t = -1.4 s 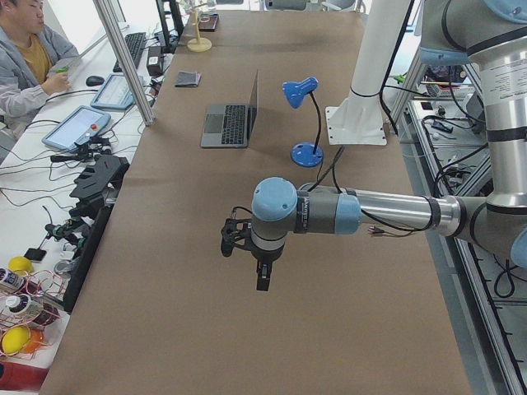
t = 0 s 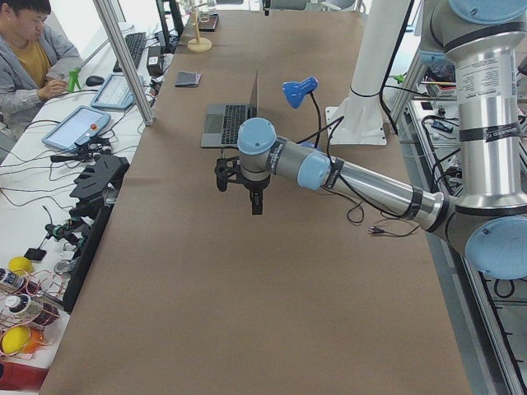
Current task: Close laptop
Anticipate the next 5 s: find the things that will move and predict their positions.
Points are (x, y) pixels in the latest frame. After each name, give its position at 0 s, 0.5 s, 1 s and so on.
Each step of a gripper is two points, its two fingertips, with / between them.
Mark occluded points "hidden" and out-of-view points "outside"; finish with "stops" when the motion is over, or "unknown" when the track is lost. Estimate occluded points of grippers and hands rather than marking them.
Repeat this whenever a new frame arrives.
robot's left gripper: (256, 210)/(255, 185) (263, 155)/(260, 135) (273, 131)/(270, 122) (273, 120)/(273, 120) (273, 119)/(273, 119) (270, 114)/(270, 114) (261, 110)/(261, 110) (256, 107)/(256, 107) (250, 106)/(250, 106) (234, 109)/(234, 109) (218, 115)/(218, 115)
robot's right gripper: (266, 15)/(264, 10) (266, 36)/(266, 31) (273, 58)/(273, 55) (271, 65)/(271, 65) (269, 70)/(269, 70) (267, 72)/(267, 72) (264, 73)/(264, 73) (256, 76)/(256, 76) (246, 74)/(246, 74) (237, 76)/(237, 76) (225, 79)/(225, 79)

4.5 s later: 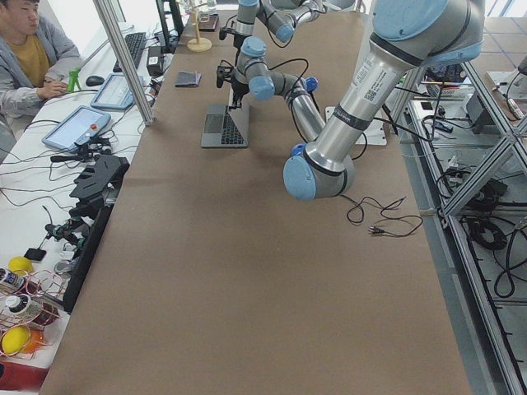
robot's left gripper: (233, 109)/(233, 109) (218, 115)/(218, 115) (211, 122)/(211, 122) (207, 131)/(207, 131) (203, 135)/(203, 135) (203, 131)/(203, 131) (217, 141)/(217, 141) (233, 184)/(233, 184) (258, 241)/(258, 241) (272, 256)/(272, 256) (276, 264)/(276, 256)
robot's right gripper: (237, 76)/(237, 76) (225, 80)/(225, 80) (214, 89)/(214, 89) (210, 97)/(210, 97) (211, 101)/(211, 101) (211, 96)/(211, 96) (217, 52)/(217, 52) (236, 19)/(236, 19) (254, 6)/(254, 6) (258, 3)/(258, 3) (259, 4)/(258, 2)

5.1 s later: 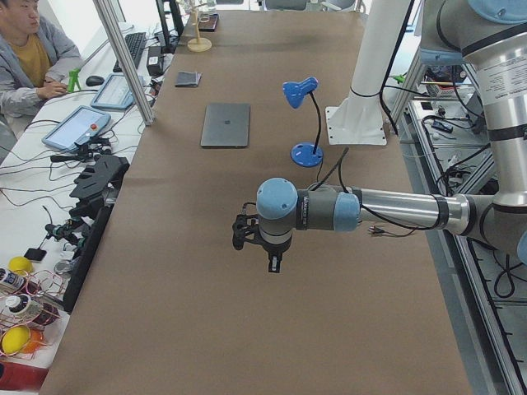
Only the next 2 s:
robot's left gripper: (275, 266)/(277, 254) (275, 277)/(279, 248) (276, 283)/(280, 253) (274, 292)/(276, 260) (276, 293)/(277, 262)

